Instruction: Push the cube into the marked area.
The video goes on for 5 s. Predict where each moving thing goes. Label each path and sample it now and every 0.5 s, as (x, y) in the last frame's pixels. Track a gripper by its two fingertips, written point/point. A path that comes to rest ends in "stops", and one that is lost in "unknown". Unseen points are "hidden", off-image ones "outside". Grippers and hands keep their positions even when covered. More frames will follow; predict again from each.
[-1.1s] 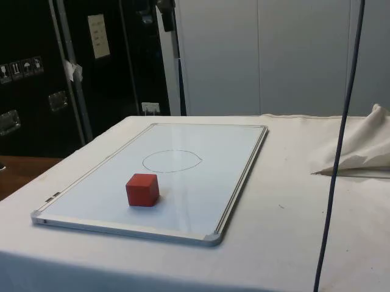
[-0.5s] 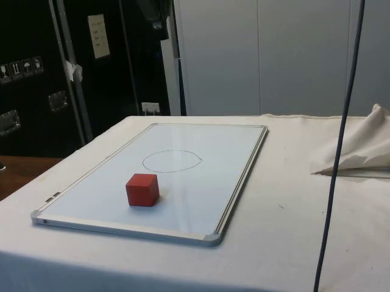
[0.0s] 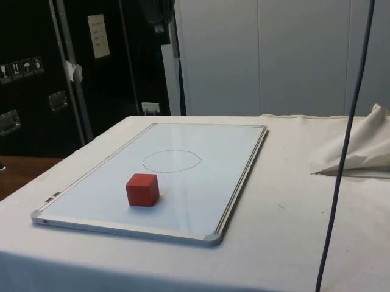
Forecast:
black gripper: (163, 44)/(165, 43) (160, 56)/(161, 55) (144, 72)/(145, 71) (132, 92)/(133, 91) (123, 118)/(124, 117) (114, 146)/(115, 144) (105, 176)/(106, 174) (105, 198)/(107, 197) (114, 202)/(115, 200) (123, 206)/(124, 204) (128, 198)/(129, 196)

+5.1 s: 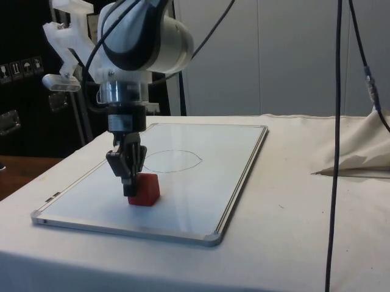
red cube: (143, 189) (148, 185) (149, 183) (149, 177) (153, 170) (155, 163) (155, 158) (158, 155) stops
black gripper: (129, 196)/(130, 194) (140, 191)/(142, 189) (145, 190)/(147, 188) (142, 183)/(144, 182) (148, 176)/(149, 174) (150, 169)/(152, 167) (150, 163)/(151, 161) (152, 158)/(153, 157) (150, 149)/(151, 148) (144, 130)/(146, 129) (141, 117)/(143, 116)

